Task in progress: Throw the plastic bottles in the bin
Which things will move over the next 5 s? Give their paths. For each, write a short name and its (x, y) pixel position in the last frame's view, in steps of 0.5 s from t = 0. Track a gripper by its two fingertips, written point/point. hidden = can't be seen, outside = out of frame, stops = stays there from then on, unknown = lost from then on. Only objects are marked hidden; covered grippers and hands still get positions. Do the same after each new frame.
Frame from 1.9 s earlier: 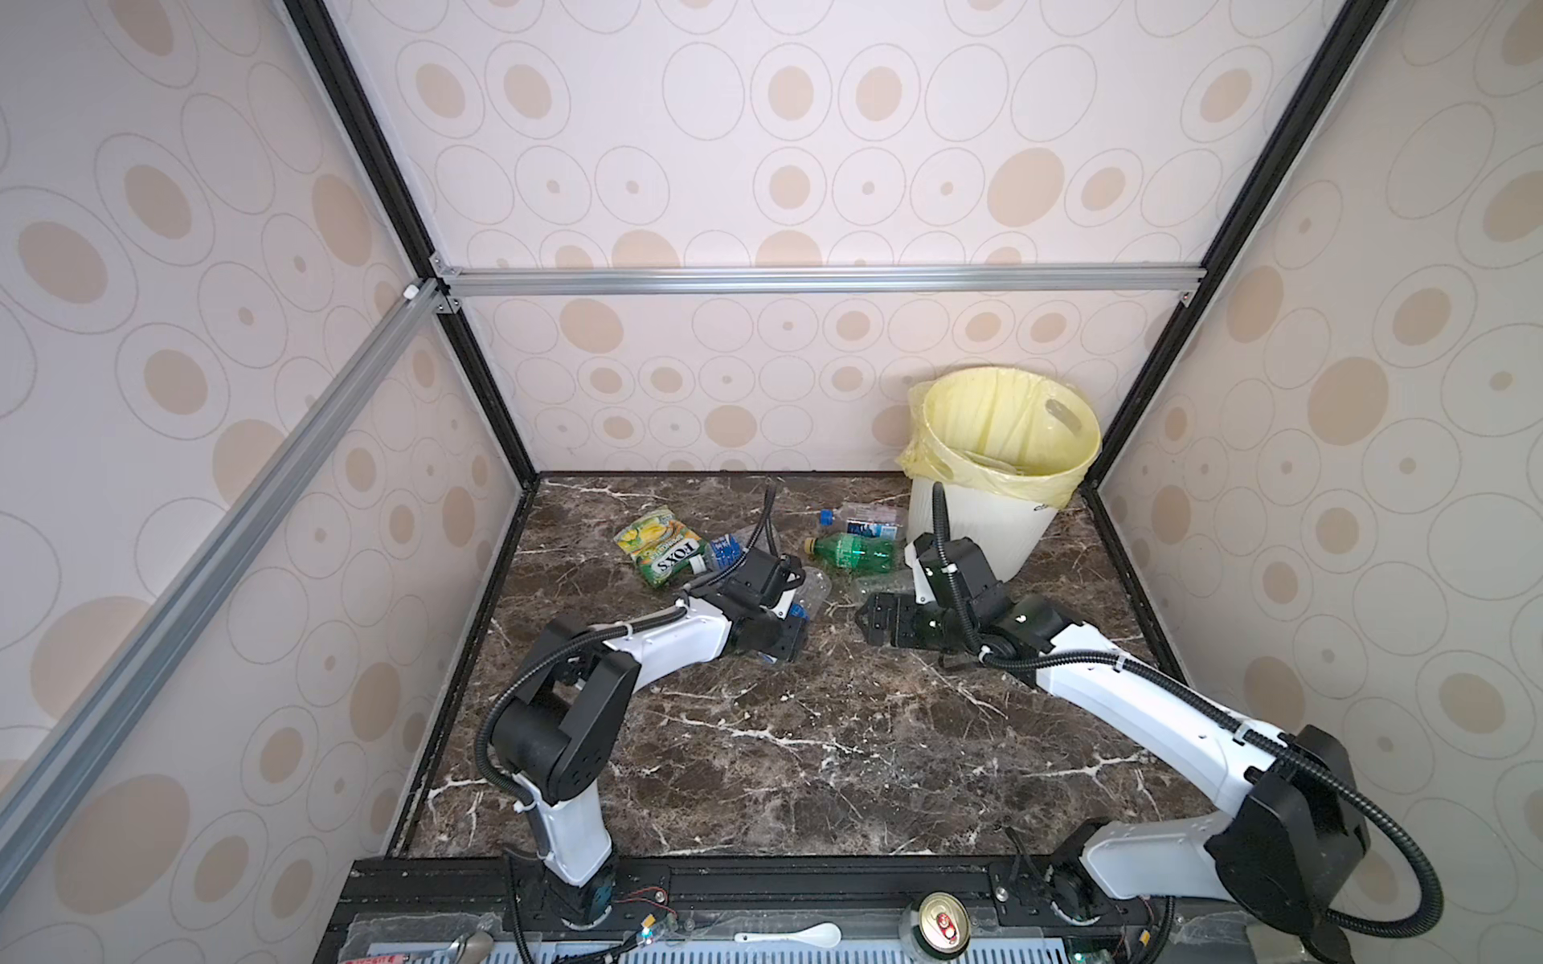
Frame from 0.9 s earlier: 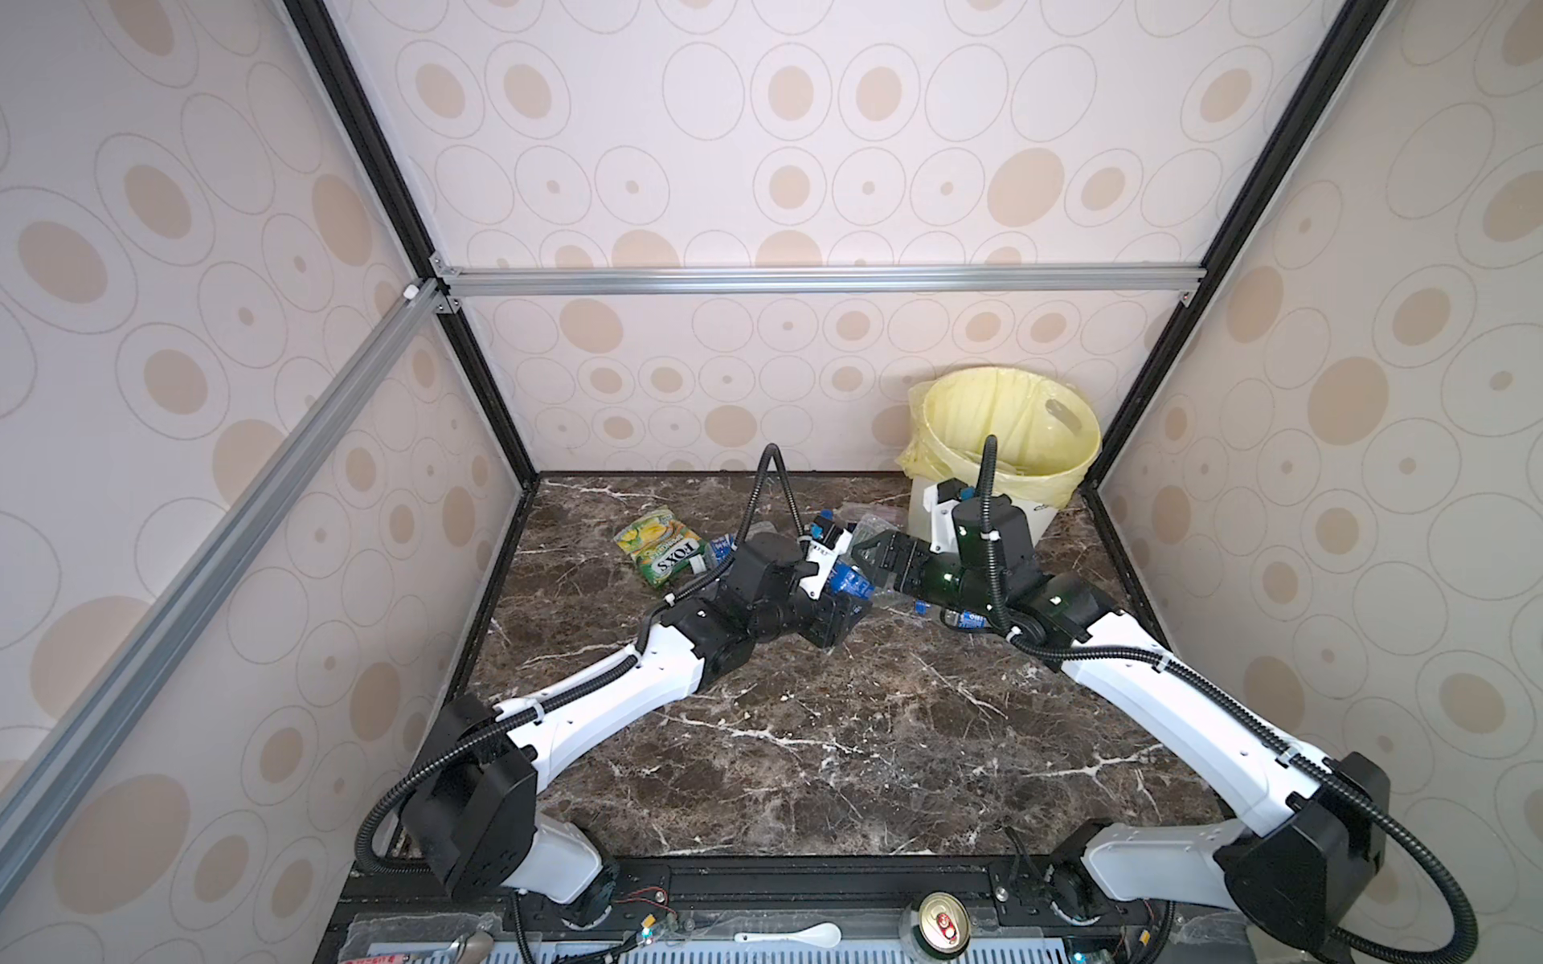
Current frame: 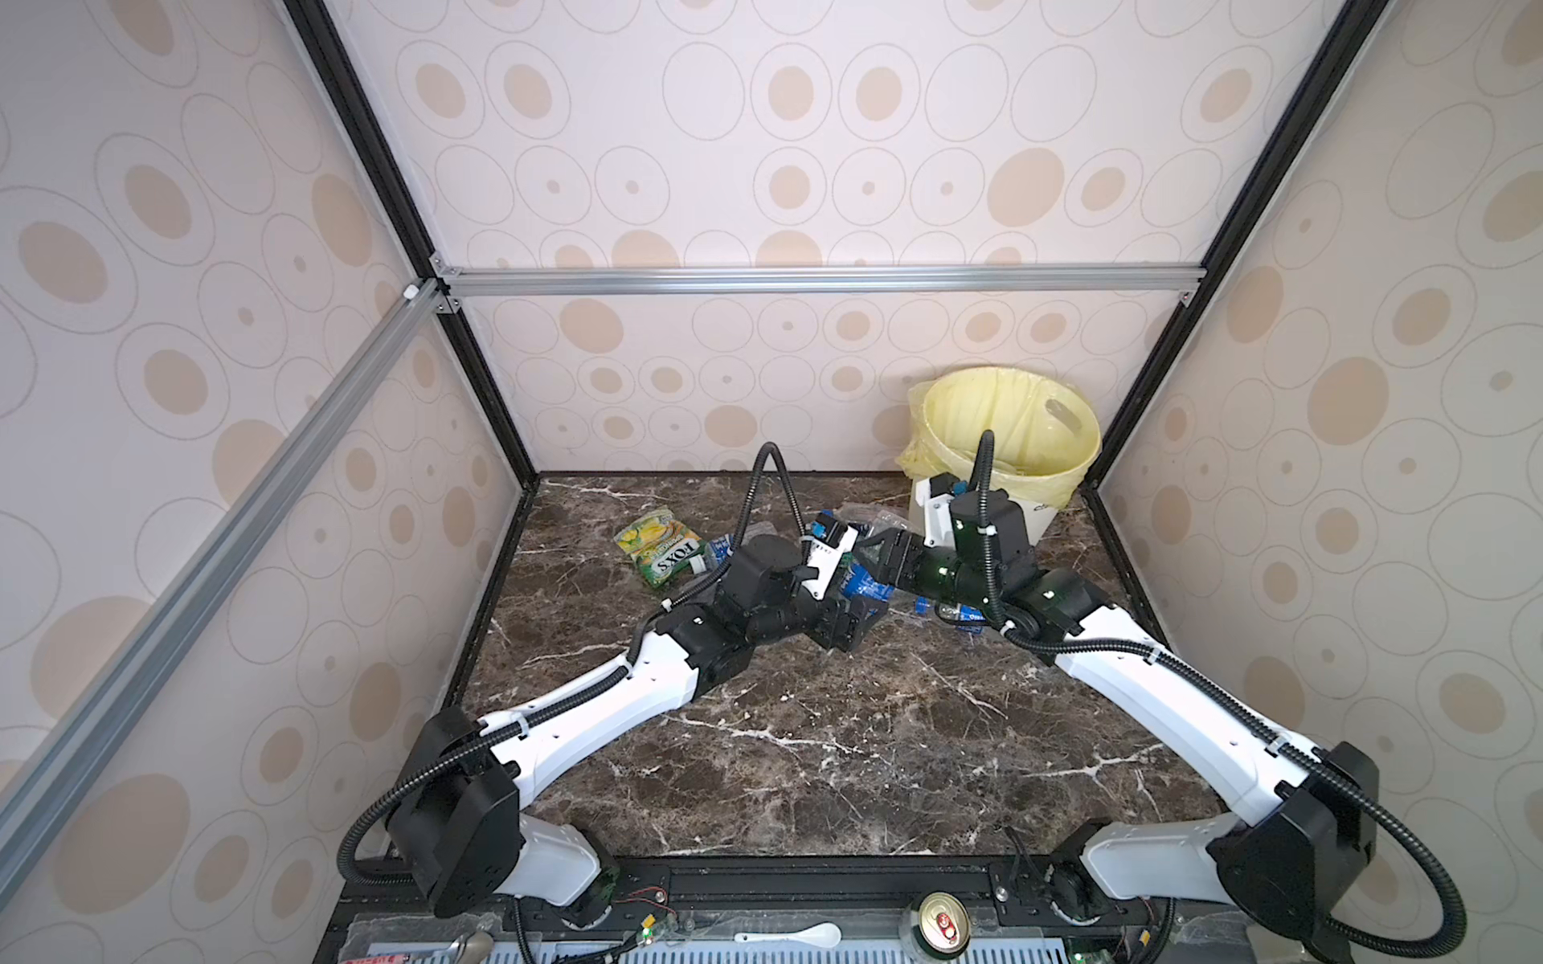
blue-label bottle with white cap: (868, 571) (928, 511) (1009, 413) (1047, 371) (993, 455) hidden (993, 455) stops
left gripper: (851, 643)/(880, 612) (856, 595)/(868, 569) (885, 535)/(899, 508) (893, 531)/(914, 491) (868, 556)/(886, 520) (832, 567)/(841, 531) (767, 588)/(776, 544) (750, 610)/(766, 568) (747, 614)/(764, 574) (746, 614)/(764, 576) (749, 623)/(763, 587)
right gripper: (861, 571)/(863, 540) (916, 518)/(923, 484) (990, 443)/(991, 394) (1020, 379)/(1035, 328) (983, 417)/(995, 367) (929, 503)/(931, 457) (851, 602)/(845, 558) (832, 635)/(823, 596) stops

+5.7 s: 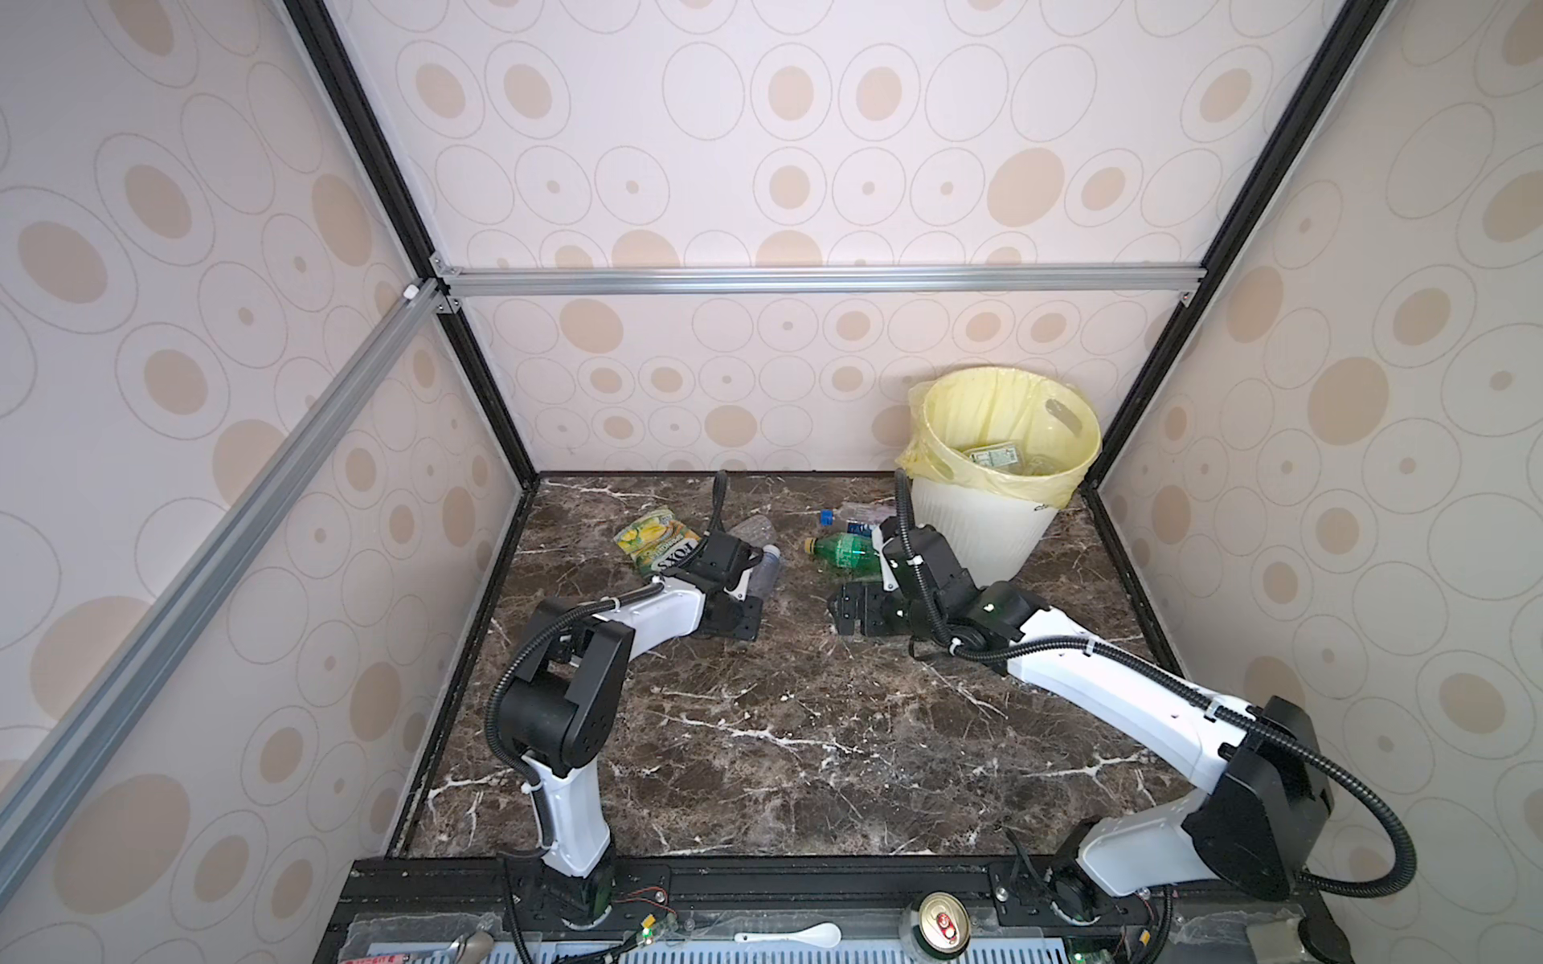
clear bottle with white cap: (759, 583) (799, 570) (838, 557) (849, 554) (879, 529) (953, 465) (1033, 397) (1063, 350) (1021, 380) (976, 446) (976, 451)
left gripper: (755, 636)/(762, 602) (784, 636)/(794, 604) (814, 636)/(825, 605) (822, 636)/(840, 604) (828, 619)/(849, 583) (843, 574)/(862, 536) (889, 541)/(911, 496) (915, 537)/(948, 485) (912, 545)/(943, 495) (902, 554)/(928, 509) (890, 559)/(911, 521)
right gripper: (837, 634)/(832, 595) (837, 605)/(831, 571) (837, 577)/(830, 547) (843, 574)/(839, 542) (874, 554)/(871, 519) (940, 499)/(934, 458) (1010, 455)/(1007, 392) (1032, 422)/(1037, 351) (1007, 408)/(1015, 351) (985, 421)/(995, 371) (989, 427)/(999, 376)

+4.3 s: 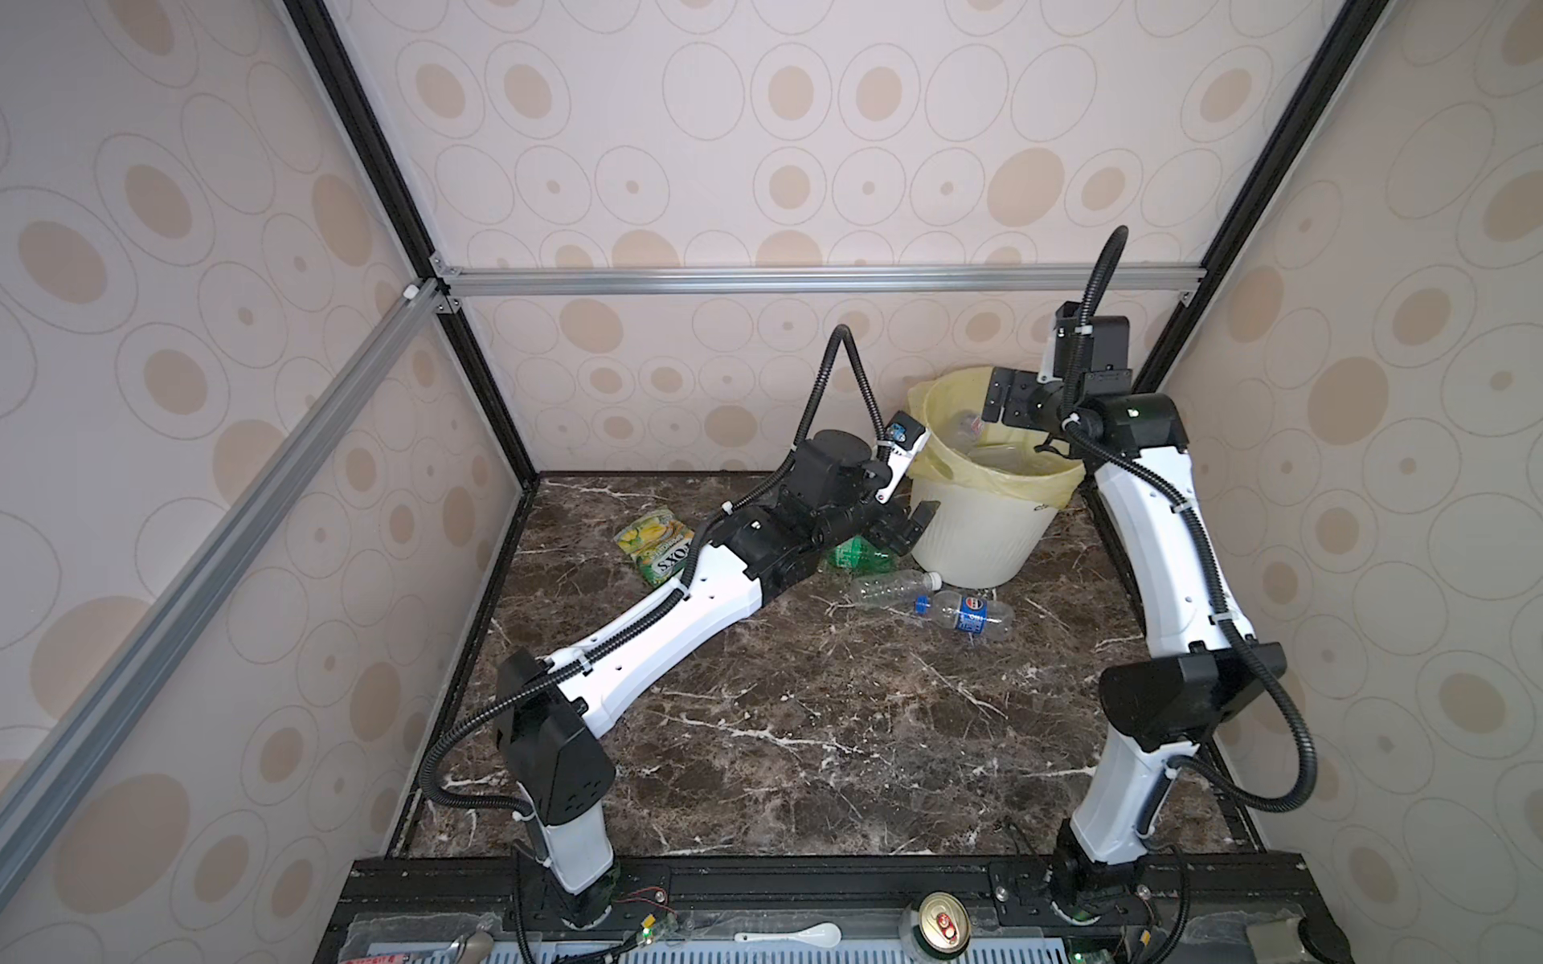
left gripper: (907, 552)/(935, 504) (894, 557)/(918, 516) (875, 563)/(895, 527) (818, 573)/(829, 534) (764, 567)/(775, 525) (764, 554)/(769, 518) (767, 559)/(771, 525) (762, 586)/(767, 554) stops
right gripper: (984, 419)/(993, 369) (988, 425)/(997, 374) (980, 446)/(988, 396) (919, 537)/(914, 491) (870, 601)/(863, 556) (829, 624)/(825, 583) stops

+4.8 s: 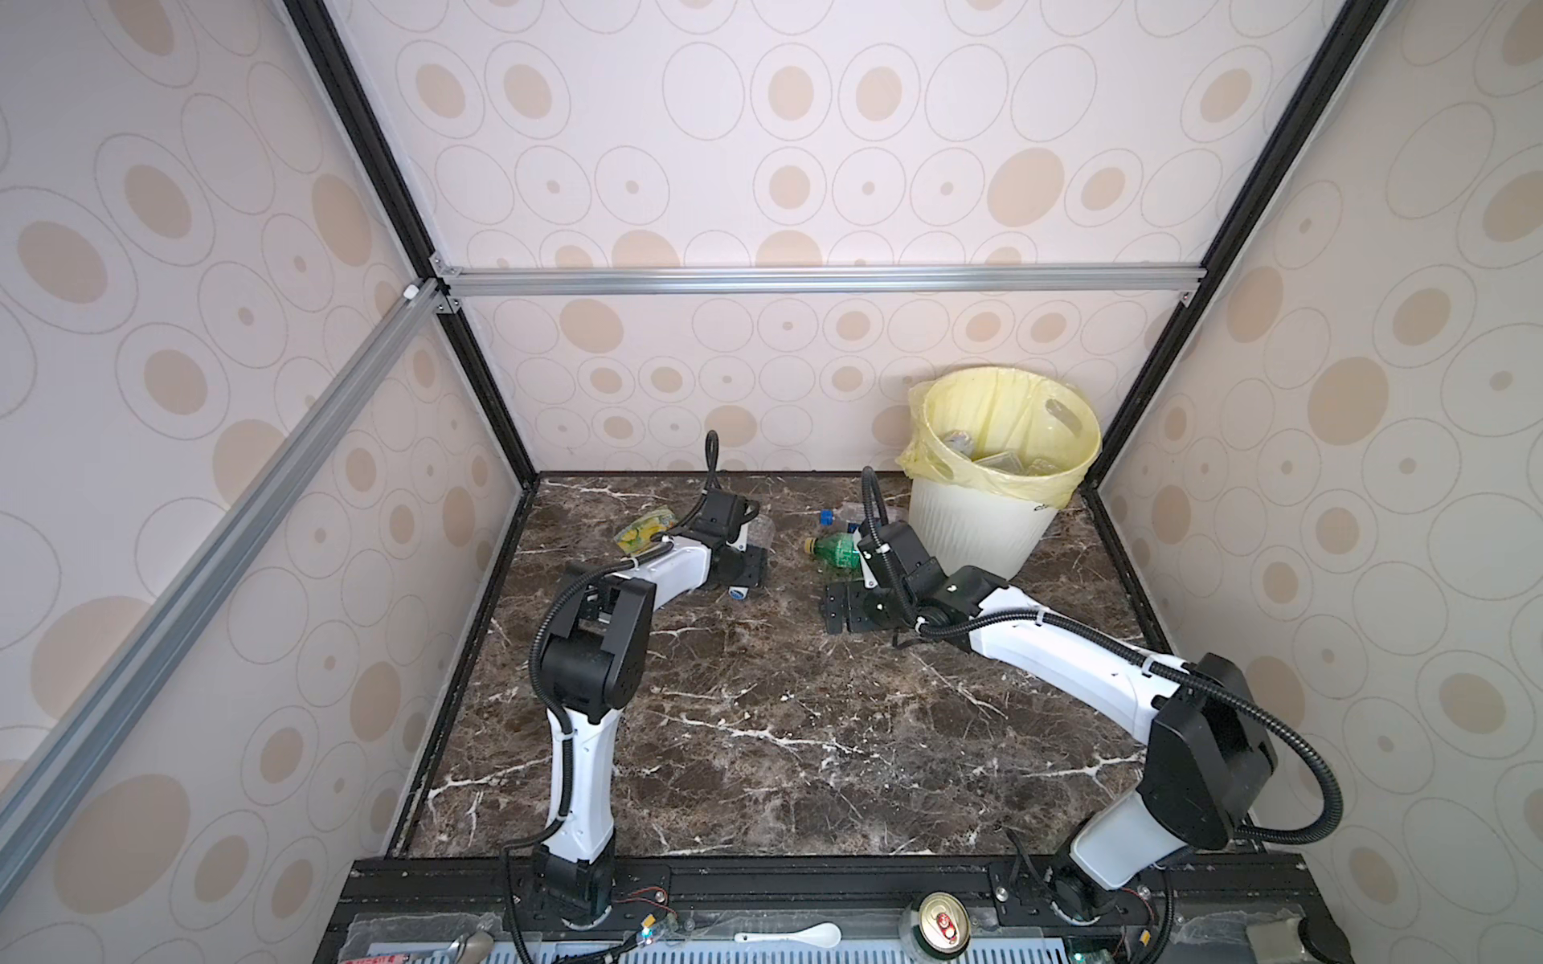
blue-label bottle with white cap: (747, 564) (749, 568) (758, 572) (797, 571) (812, 564) (822, 571) (826, 574) (829, 574) (848, 552) (886, 509) (968, 433)
left gripper: (762, 586)/(767, 552) (758, 596)/(763, 563) (761, 609)/(766, 576) (787, 625)/(794, 594) (795, 623)/(804, 592) (802, 626)/(814, 596) (807, 630)/(820, 599) (812, 631)/(826, 602) (810, 629)/(829, 597) (825, 607)/(847, 572) (889, 561)/(914, 517)
right gripper: (827, 631)/(820, 593) (824, 630)/(818, 592) (822, 624)/(817, 586) (826, 599)/(823, 563) (836, 573)/(834, 541) (830, 562)/(824, 534) (827, 563)/(821, 536) (827, 566)/(824, 537) (842, 544)/(842, 514) (876, 504)/(875, 469) (953, 447)/(950, 400)

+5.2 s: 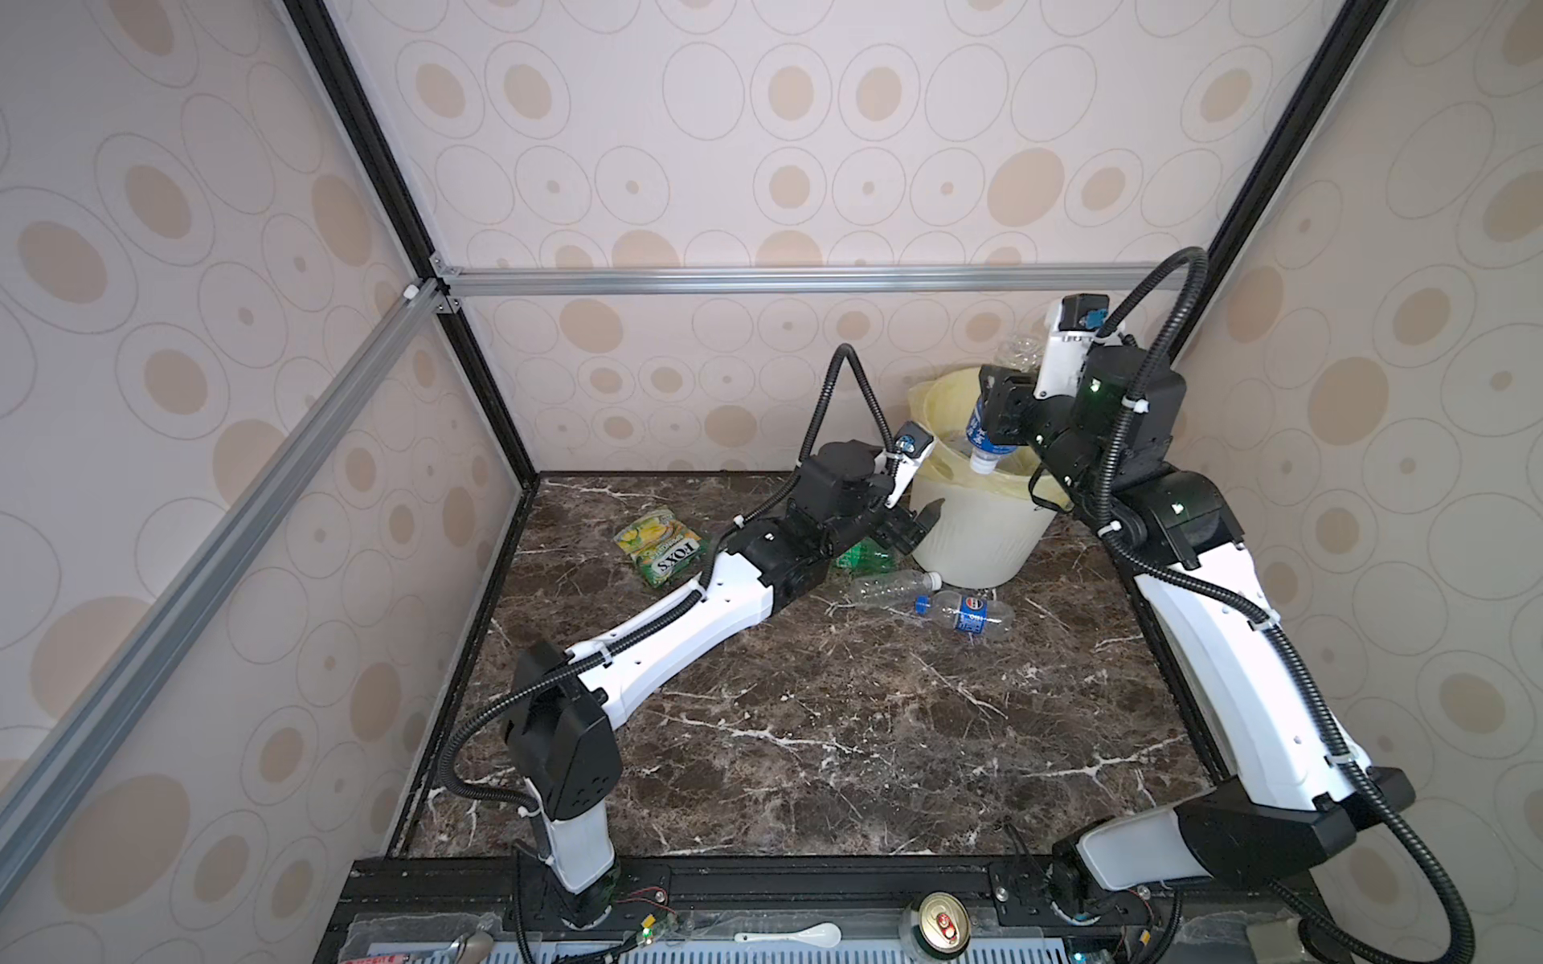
blue-label bottle with white cap: (1003, 407) (1063, 328) (1022, 429) (993, 458) stops
left gripper: (914, 549)/(943, 501) (938, 545)/(972, 494) (931, 552)/(957, 504) (926, 549)/(955, 499) (916, 562)/(943, 511) (880, 577)/(900, 532) (826, 594)/(839, 552) (844, 615)/(853, 576) stops
right gripper: (984, 429)/(984, 376) (1037, 386)/(1044, 306) (979, 400)/(988, 349) (1003, 383)/(1017, 330) (1003, 412)/(1015, 359) (980, 504)/(986, 456) (942, 607)/(941, 563) (962, 631)/(960, 593) stops

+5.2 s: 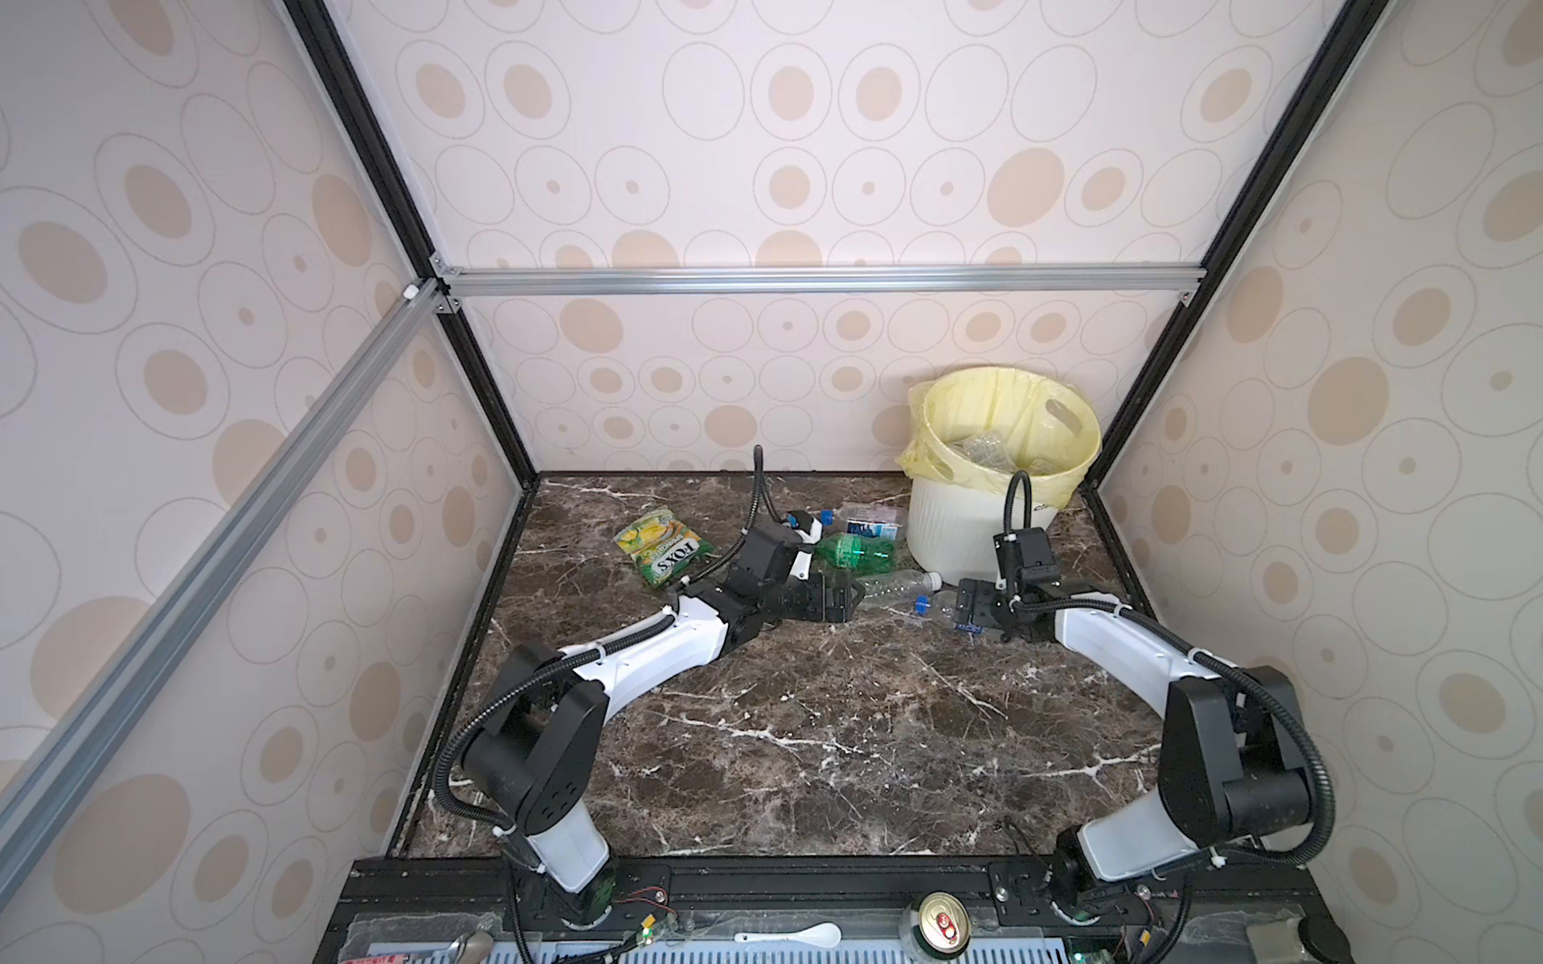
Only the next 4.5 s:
blue-label bottle with blue cap: (967, 615) (957, 614) (932, 611) (878, 607) (840, 606) stops
left gripper: (851, 619)/(863, 583) (849, 621)/(861, 586) (845, 627)/(857, 591) (816, 634)/(831, 597) (795, 625)/(809, 590) (787, 623)/(805, 586) (779, 640)/(806, 586) (790, 642)/(815, 586) (798, 637)/(817, 588) (806, 632)/(819, 590)
right gripper: (957, 622)/(960, 586) (946, 622)/(949, 586) (922, 624)/(926, 588) (866, 631)/(866, 594) (841, 627)/(840, 588) (858, 620)/(858, 580) (878, 628)/(875, 587) stops

